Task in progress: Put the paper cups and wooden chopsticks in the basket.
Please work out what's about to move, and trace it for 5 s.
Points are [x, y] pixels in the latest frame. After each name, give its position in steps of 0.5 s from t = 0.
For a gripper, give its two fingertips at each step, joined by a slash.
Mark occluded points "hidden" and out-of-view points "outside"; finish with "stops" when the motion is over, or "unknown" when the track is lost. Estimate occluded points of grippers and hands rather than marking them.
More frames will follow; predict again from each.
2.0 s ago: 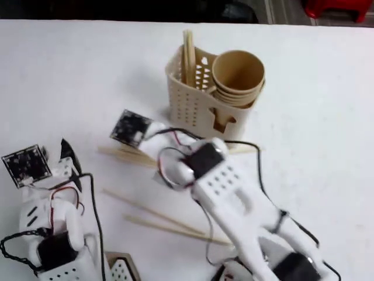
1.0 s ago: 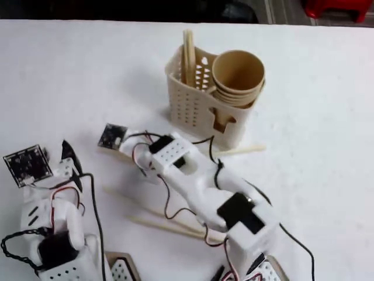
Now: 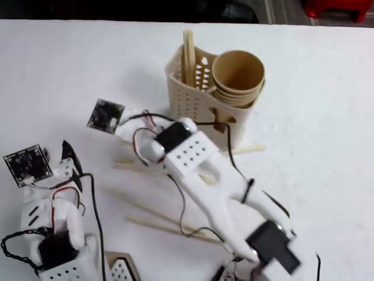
wooden chopstick: [159, 158] [143, 96] [156, 48] [188, 34] [193, 50] [203, 74] [209, 75] stops
wooden chopstick: [167, 162] [155, 111] [155, 89] [134, 160] [137, 159] stops
wooden chopstick: [167, 160] [161, 137] [157, 160] [144, 161] [154, 151] stops
wooden chopstick: [173, 162] [172, 157] [172, 155] [174, 153] stops
left gripper: [45, 147]/[64, 139] [45, 147]/[64, 139] [45, 147]/[64, 139] [45, 147]/[64, 139] [45, 147]/[64, 139] [45, 147]/[64, 139] [60, 138]/[73, 136] [85, 142]/[96, 146] [113, 146]/[118, 162] [137, 150]/[137, 174] [142, 150]/[141, 174]
right gripper: [143, 155]/[148, 148] [141, 106]/[148, 100] [150, 54]/[160, 49] [171, 7]/[182, 5] [179, 20]/[192, 18] [193, 50]/[213, 46] [215, 119]/[229, 116] [244, 123]/[255, 123] [248, 122]/[258, 123] [251, 121]/[261, 122] [251, 121]/[261, 122]

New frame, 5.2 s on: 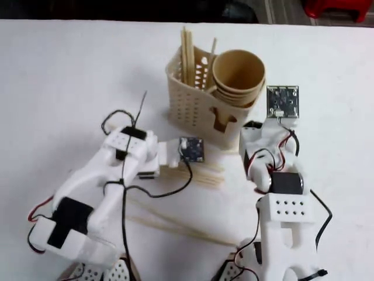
wooden chopstick: [208, 75] [208, 75] [208, 75] [208, 75] [208, 75] [208, 75] [208, 75] [208, 75] [205, 74] [201, 73] [200, 73]
wooden chopstick: [138, 159] [136, 159] [120, 170] [108, 180] stops
wooden chopstick: [154, 151] [162, 156] stops
wooden chopstick: [167, 174] [161, 164] [148, 157] [140, 148] [146, 132] [148, 71] [170, 49] [186, 32] [189, 61] [187, 68] [187, 68]
wooden chopstick: [172, 169] [167, 168] [164, 173] stops
left gripper: [144, 150]/[143, 174] [142, 157]/[141, 165] [133, 153]/[133, 160] [127, 146]/[129, 154] [135, 132]/[138, 140] [140, 75]/[147, 80] [164, 51]/[172, 55] [183, 32]/[190, 34] [178, 44]/[196, 48] [124, 56]/[146, 58] [89, 90]/[99, 92]

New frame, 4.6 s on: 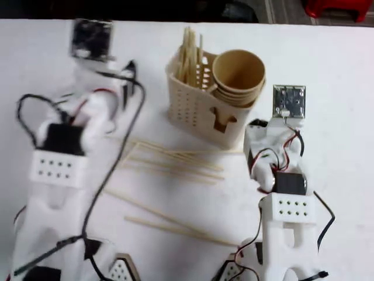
wooden chopstick: [164, 157] [164, 157] [164, 157] [164, 157] [164, 157] [163, 159] [160, 153] [158, 145] [155, 137] [162, 95] [171, 44]
wooden chopstick: [175, 154] [175, 154] [175, 154] [175, 154] [175, 154] [175, 154] [173, 152] [171, 149] [169, 146] [163, 150] [157, 156]
left gripper: [111, 59]/[133, 60] [83, 98]/[91, 100] [69, 128]/[76, 128] [62, 129]/[68, 130] [58, 131]/[64, 131] stops
right gripper: [257, 119]/[266, 121] [258, 119]/[267, 121] [258, 119]/[267, 121] [229, 127]/[240, 124] [174, 161]/[186, 144] [147, 162]/[158, 144] [143, 153]/[153, 138] [143, 144]/[150, 133] [143, 134]/[148, 127] [150, 87]/[157, 82] [160, 31]/[169, 28]

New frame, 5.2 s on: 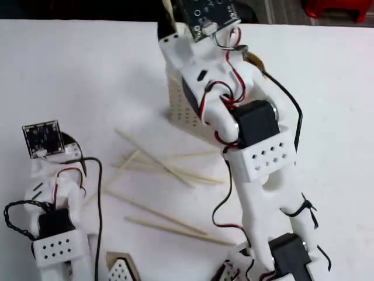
wooden chopstick: [105, 184] [105, 184] [105, 184] [105, 184] [105, 184] [105, 184] [105, 184] [105, 184] [105, 184] [88, 183] [57, 184]
wooden chopstick: [174, 23] [188, 26] [188, 57] [183, 78] stops
wooden chopstick: [155, 158] [155, 158] [155, 158] [155, 158] [155, 158] [155, 158] [155, 158] [155, 158] [155, 158] [157, 150] [158, 148]
wooden chopstick: [164, 173] [164, 173] [164, 173] [164, 173] [164, 173] [164, 173] [164, 173] [164, 173] [162, 170] [155, 170] [152, 174]
left gripper: [56, 132]/[62, 132] [57, 133]/[63, 133] [57, 133]/[63, 133] [58, 133]/[64, 134] [67, 136]/[75, 141] [86, 141]/[99, 157] [102, 146]/[116, 168] [117, 151]/[129, 174] [127, 153]/[131, 173] [120, 170]/[122, 178] [90, 161]/[93, 169]
right gripper: [164, 8]/[174, 6] [179, 12]/[188, 11] [184, 29]/[196, 28] [188, 59]/[204, 55] [196, 104]/[208, 99] [211, 130]/[223, 126] [217, 141]/[229, 137] stops

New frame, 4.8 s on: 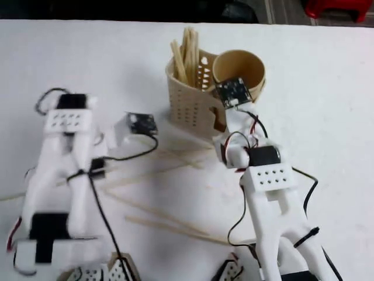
wooden chopstick: [57, 184] hidden [96, 102] [139, 62] [175, 38] [187, 75] stops
wooden chopstick: [212, 148] [212, 148] [212, 148] [212, 148] [212, 148] [212, 148] [212, 148] [212, 148] [212, 148] [211, 150] [208, 156]
left gripper: [97, 169]/[99, 176] [81, 150]/[84, 158] [111, 56]/[120, 60] [145, 25]/[155, 27] [168, 6]/[180, 8] [122, 44]/[135, 50] [63, 108]/[69, 109] [65, 140]/[71, 141] [69, 147]/[75, 148] stops
right gripper: [217, 142]/[229, 138] [217, 142]/[229, 138] [217, 142]/[229, 138] [217, 142]/[229, 138] [217, 142]/[229, 138] [217, 142]/[229, 138] [219, 132]/[230, 128] [180, 158]/[193, 144] [161, 162]/[173, 144] [154, 158]/[162, 142] [154, 153]/[157, 144]

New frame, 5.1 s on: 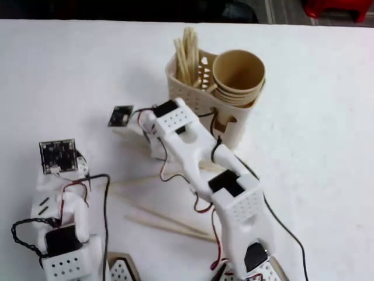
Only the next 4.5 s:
wooden chopstick: [157, 149] [144, 126] [120, 38] [145, 49] [169, 60] [194, 70] stops
wooden chopstick: [207, 157] [208, 164] stops
left gripper: [70, 149]/[76, 150] [70, 149]/[76, 150] [70, 149]/[76, 150] [70, 149]/[76, 150] [71, 149]/[76, 150] [71, 149]/[77, 150] [73, 148]/[79, 149] [93, 139]/[99, 140] [127, 171]/[128, 183] [161, 203]/[158, 225]
right gripper: [153, 152]/[157, 145] [146, 132]/[151, 126] [132, 63]/[140, 57] [153, 65]/[165, 59] [174, 68]/[189, 61] [195, 70]/[214, 63] [222, 128]/[234, 123] [252, 136]/[264, 136] [265, 131]/[275, 132] [277, 127]/[286, 129]

